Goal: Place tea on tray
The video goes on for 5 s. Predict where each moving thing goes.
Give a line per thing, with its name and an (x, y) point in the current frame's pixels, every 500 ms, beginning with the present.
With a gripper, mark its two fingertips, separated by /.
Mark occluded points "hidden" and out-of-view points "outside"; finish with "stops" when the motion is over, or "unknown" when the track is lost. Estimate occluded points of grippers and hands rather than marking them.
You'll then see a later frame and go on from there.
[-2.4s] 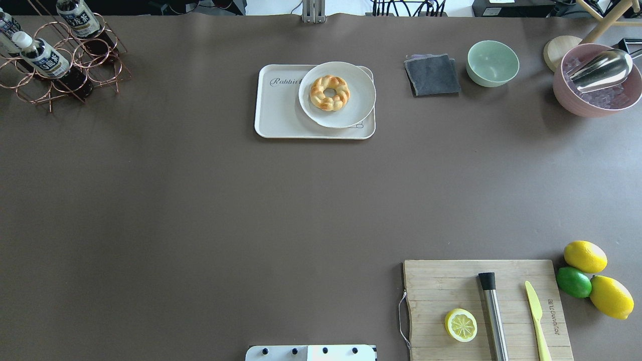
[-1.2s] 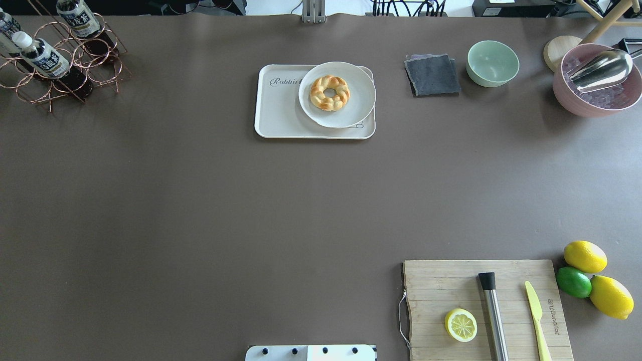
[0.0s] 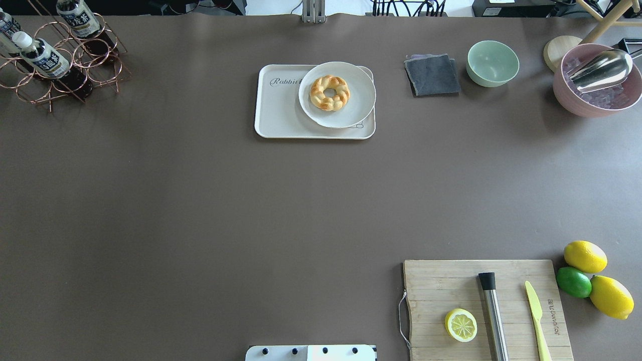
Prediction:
tea bottle with white cap: (55, 66) (55, 66) (55, 66) (55, 66) (55, 66) (55, 66) (55, 66) (55, 66) (55, 66) (52, 64) (44, 59)
robot's left gripper: outside outside outside outside outside/(0, 75) outside/(20, 66) outside/(36, 43) (0, 40)/(43, 41) (5, 41)/(44, 44) (16, 43)/(32, 44) outside/(15, 30)

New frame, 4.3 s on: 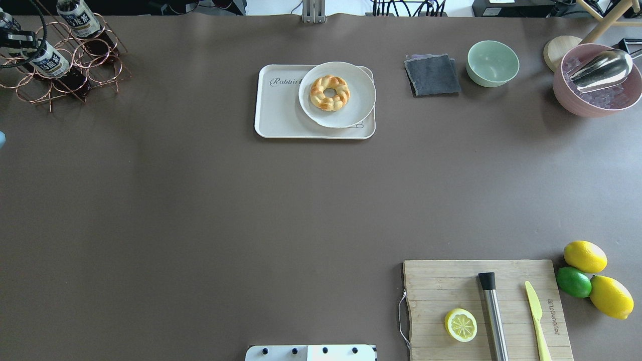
tea bottle with white cap: (54, 66) (47, 61) (33, 45) (25, 35) (21, 31) (87, 45) (179, 81) (273, 136) (313, 174) (326, 186) (320, 185)
robot's left gripper: (18, 44)/(34, 45) (6, 35)/(22, 37) outside outside outside (35, 1)/(55, 1) (162, 49)/(179, 50) (256, 112)/(273, 113) (303, 157)/(320, 159) (312, 167)/(329, 169) (307, 167)/(323, 169)

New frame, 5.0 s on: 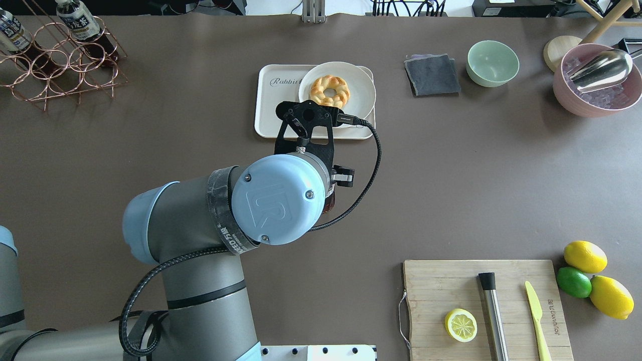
tea bottle with white cap: (320, 186) (309, 184) (298, 182) stops
robot's left gripper: (307, 167)/(324, 169) (295, 165)/(312, 167) (291, 164)/(307, 166) (285, 164)/(311, 168) (271, 151)/(318, 159) (183, 71)/(232, 82) (21, 23)/(75, 36) outside outside outside outside
robot's right gripper: outside outside outside outside outside outside outside (568, 87)/(608, 86) (461, 102)/(503, 99) (381, 115)/(425, 114) (309, 117)/(356, 119)

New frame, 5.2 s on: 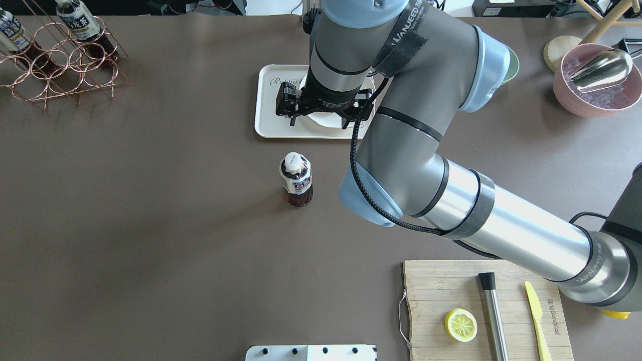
tea bottle with white cap: (297, 182) hidden hidden hidden hidden hidden hidden (296, 127) (280, 105) (275, 79) (283, 76)
robot's right gripper: (294, 123)/(341, 125) (267, 139)/(315, 140) (269, 146)/(314, 146) (266, 155)/(312, 154) (271, 161)/(308, 160) (285, 159)/(301, 158) (290, 130)/(306, 131) (289, 95)/(306, 96) (273, 74)/(289, 75) (264, 44)/(280, 46) (273, 46)/(287, 47)

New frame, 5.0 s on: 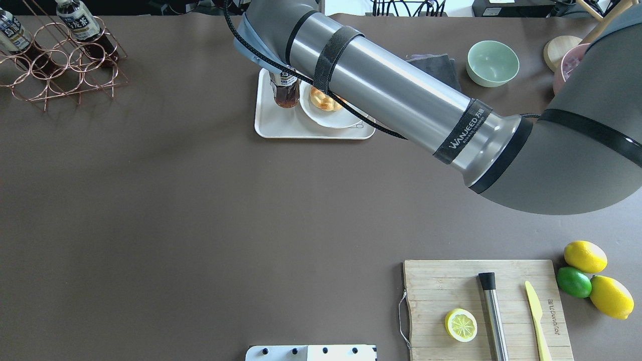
robot's right gripper: (272, 45)/(287, 47) (269, 52)/(284, 53) (262, 56)/(276, 57) (258, 54)/(272, 55) (259, 53)/(273, 54) (263, 54)/(278, 55) (252, 49)/(290, 50) (257, 31)/(301, 34) (316, 34)/(366, 30) (472, 63)/(525, 51) (624, 85)/outside

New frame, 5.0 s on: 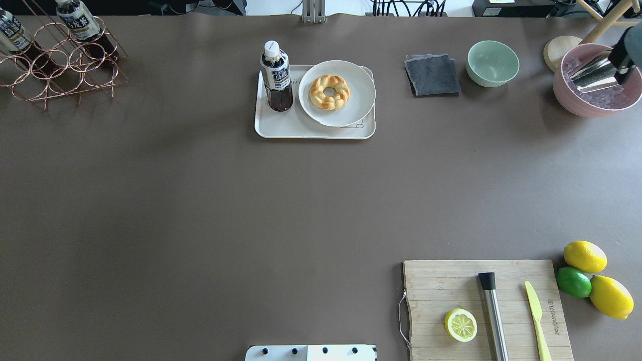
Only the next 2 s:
robot's right gripper: (620, 84)/outside outside outside outside outside

